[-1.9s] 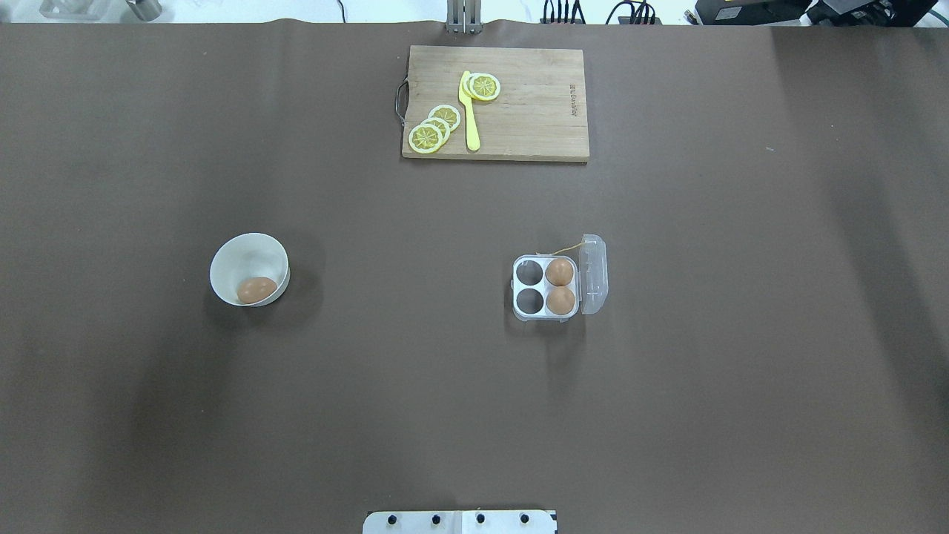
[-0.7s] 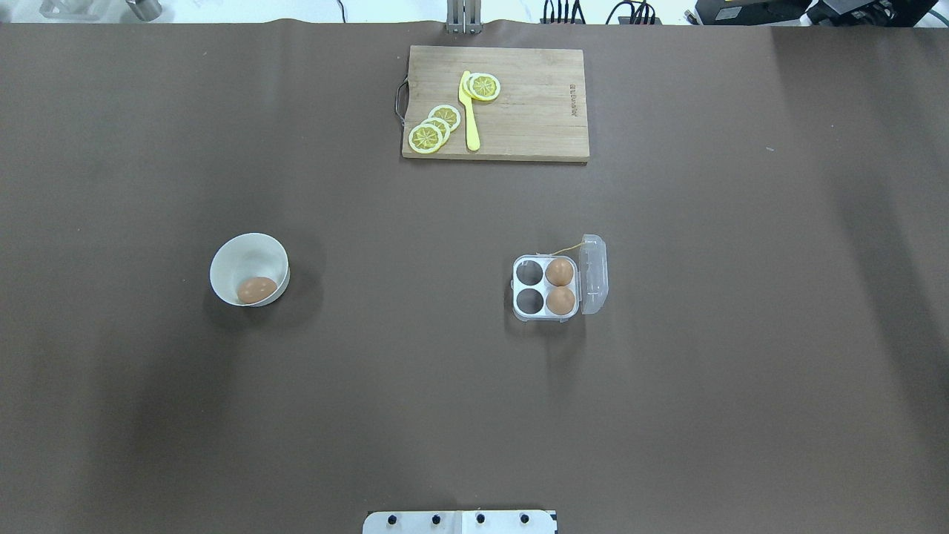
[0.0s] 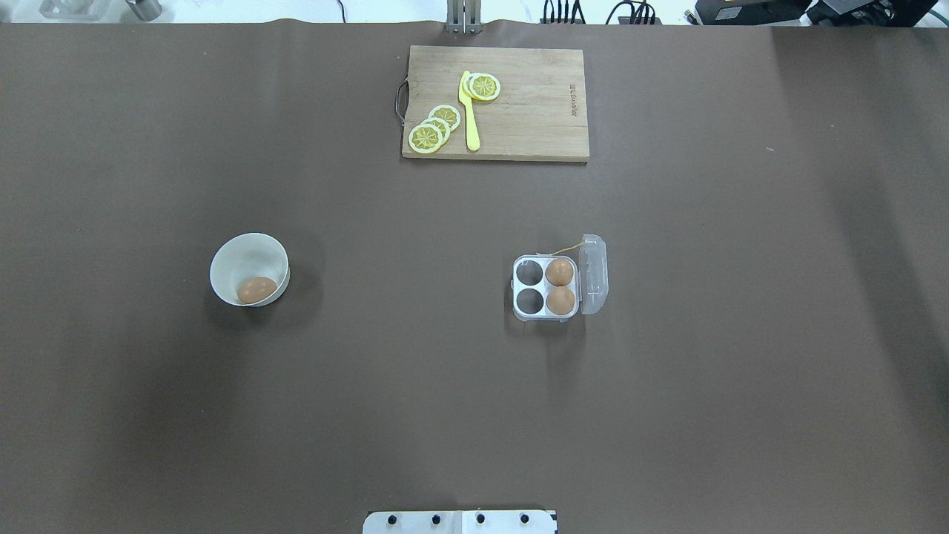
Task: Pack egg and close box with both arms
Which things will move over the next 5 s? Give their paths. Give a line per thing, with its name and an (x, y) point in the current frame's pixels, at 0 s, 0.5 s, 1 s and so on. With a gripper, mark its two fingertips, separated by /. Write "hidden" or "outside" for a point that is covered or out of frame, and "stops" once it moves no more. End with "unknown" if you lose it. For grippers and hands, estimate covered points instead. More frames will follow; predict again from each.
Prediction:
robot's left gripper: outside outside (95, 215)/(157, 206) (191, 255)/(247, 248) (212, 267)/(259, 262) (224, 269)/(268, 265) (229, 275)/(274, 272) (231, 285)/(279, 281) (232, 291)/(280, 288) (235, 297)/(282, 294) (242, 295)/(282, 293)

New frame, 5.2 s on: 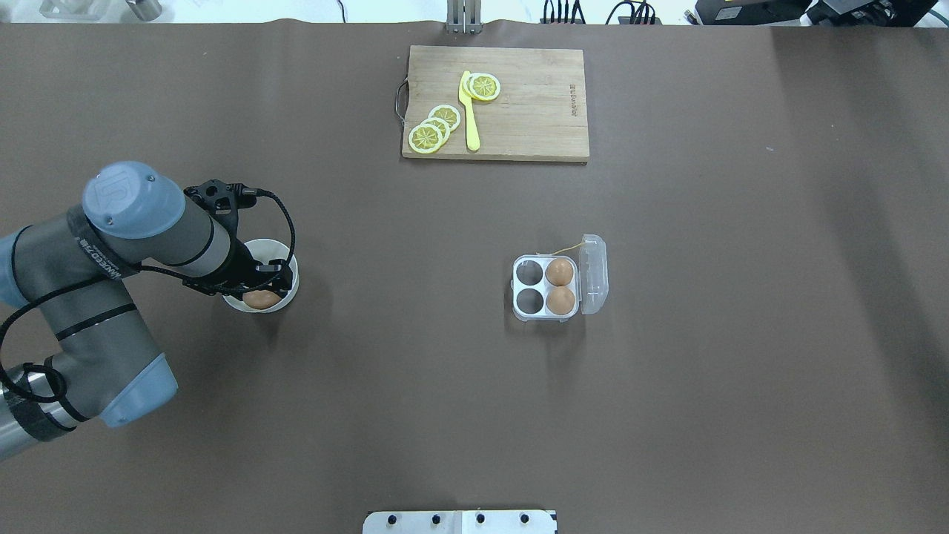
brown egg: (261, 297) (263, 288) (267, 247) (318, 233) (434, 258) (540, 280) (540, 280) (541, 280) (533, 274) stops
robot's left gripper: (245, 294)/(281, 292) (245, 289)/(282, 287) (250, 248)/(289, 240) (361, 239)/(396, 219) (470, 272)/(502, 251) (517, 286)/(548, 267) (520, 287)/(550, 268) (510, 288)/(551, 264) (503, 281)/(548, 254) (447, 233)/(492, 203) (348, 180)/(403, 149)
robot's right gripper: outside outside outside outside outside outside outside outside outside outside (906, 176)/(943, 182)

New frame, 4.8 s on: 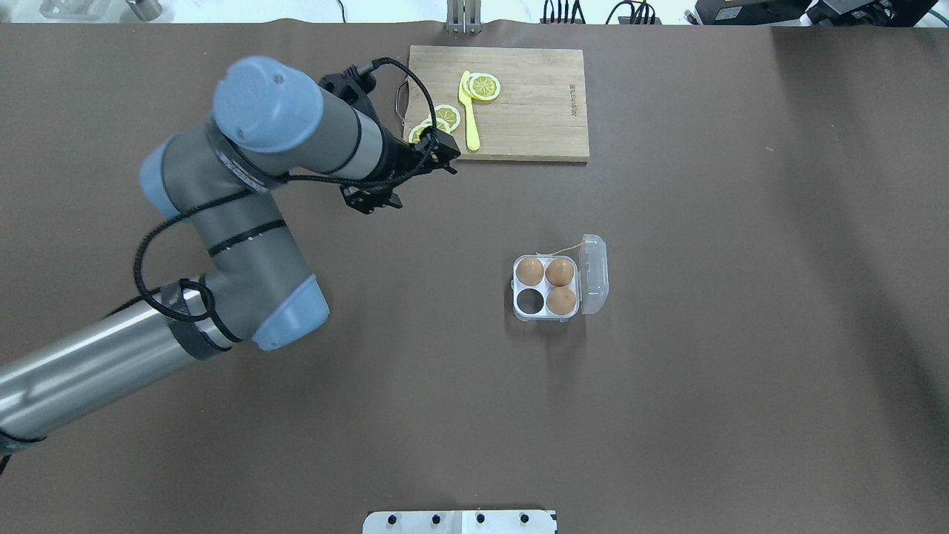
robot's left gripper: (401, 202)/(450, 171) (308, 170)/(366, 137) (274, 174)/(332, 142) (268, 177)/(325, 146) (268, 177)/(325, 147) (262, 177)/(318, 147) (243, 168)/(300, 141) (153, 132)/(215, 120) outside/(45, 163) outside outside
robot's right gripper: outside (837, 193)/(851, 196) (710, 252)/(710, 252) (646, 280)/(646, 280) (603, 276)/(603, 276) (562, 270)/(562, 270) (564, 228)/(592, 237) (676, 146)/(732, 160) (843, 131)/(904, 129) outside outside

